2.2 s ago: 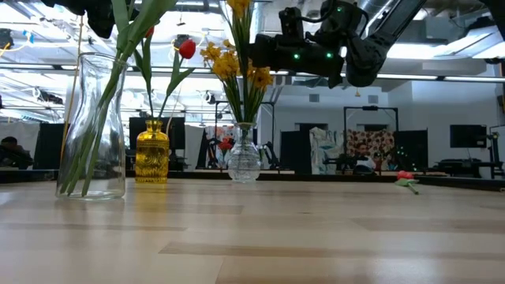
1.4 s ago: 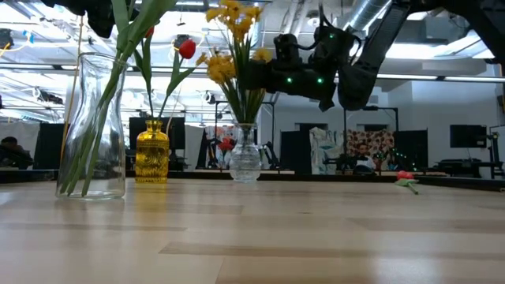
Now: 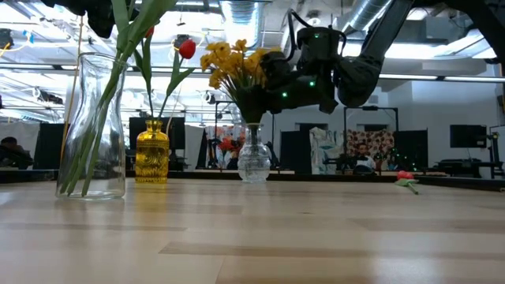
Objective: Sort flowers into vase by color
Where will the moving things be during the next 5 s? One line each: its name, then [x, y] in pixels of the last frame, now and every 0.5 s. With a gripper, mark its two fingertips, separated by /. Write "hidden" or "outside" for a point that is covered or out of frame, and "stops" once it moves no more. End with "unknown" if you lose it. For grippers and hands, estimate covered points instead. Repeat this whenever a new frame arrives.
robot's right gripper: [242, 103]/[244, 102] [241, 104]/[246, 102] [242, 104]/[250, 101] [246, 103]/[255, 100] [241, 102]/[255, 98] [246, 100]/[261, 95] [249, 96]/[265, 91] [282, 73]/[297, 63] [342, 54]/[357, 51] [368, 59]/[384, 61] [326, 92]/[338, 99]

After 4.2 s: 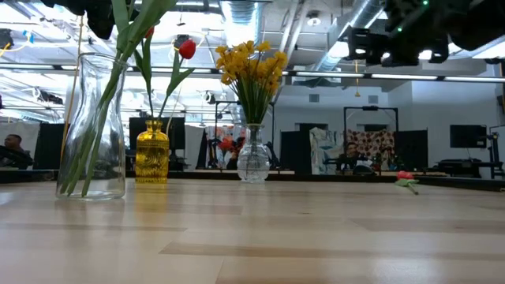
red tulip: [406, 181] [406, 181] [406, 181] [406, 181] [406, 181] [404, 181] [379, 149] [339, 95] [306, 54] [284, 30] [256, 15]
robot's left gripper: [141, 17]/[135, 4] [141, 17]/[135, 4] [141, 17]/[135, 5] [141, 17]/[135, 5] [141, 17]/[135, 5] [141, 17]/[135, 5] [141, 17]/[135, 5] outside outside outside outside
robot's right gripper: [362, 61]/[378, 62] [345, 56]/[358, 63] [338, 110]/[351, 115] [397, 148]/[414, 149] [400, 169]/[417, 168] [408, 188]/[420, 186] [409, 182]/[410, 182] [358, 126]/[359, 127] [296, 41]/[297, 42] [278, 17]/[278, 18] outside

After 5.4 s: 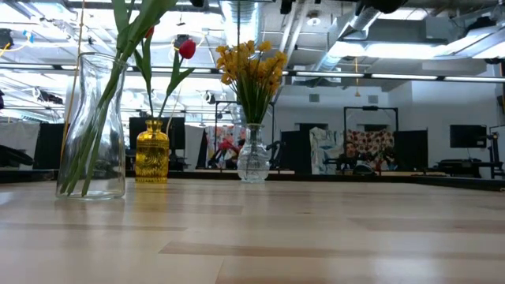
red tulip: [239, 14] [238, 16] [238, 16] [238, 16] [236, 15] [231, 14] [205, 16] [178, 19] [158, 24] [161, 38] [160, 43]
robot's left gripper: outside outside outside outside outside outside outside outside outside [164, 18]/[165, 17] [164, 26]/[165, 25]
robot's right gripper: outside outside outside outside outside outside [266, 6]/[268, 15] [264, 23]/[267, 31] [261, 31]/[265, 38] stops

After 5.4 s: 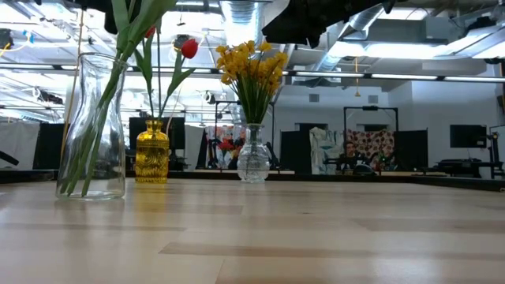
red tulip: [159, 39] [156, 52] [156, 71] [160, 81] [163, 90] [165, 97] stops
robot's left gripper: [160, 15]/[160, 15] [158, 28]/[159, 28] [158, 46]/[159, 46] [161, 53]/[162, 52] [154, 47]/[158, 42] [122, 0]/outside [84, 9]/[84, 8] [120, 26]/[120, 26] [131, 41]/[131, 41] [130, 38]/[130, 38] [134, 49]/[134, 49]
robot's right gripper: [262, 34]/[266, 41] [262, 34]/[266, 41] [262, 34]/[266, 41] [262, 34]/[266, 41] [263, 30]/[267, 38] outside [341, 29]/[341, 30] [339, 60]/[339, 60] [345, 75]/[345, 75] [348, 88]/[348, 88] [352, 98]/[352, 98]

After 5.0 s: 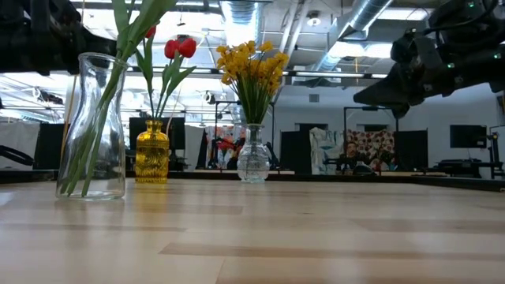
robot's left gripper: [134, 49]/[134, 49] [136, 60]/[136, 60] [136, 66]/[136, 66] [136, 66]/[136, 66] [136, 69]/[136, 69] stops
robot's right gripper: [352, 98]/[352, 98] [359, 113]/[359, 113] [368, 129]/[368, 129] [374, 115]/[374, 116] [385, 111]/[384, 111] stops

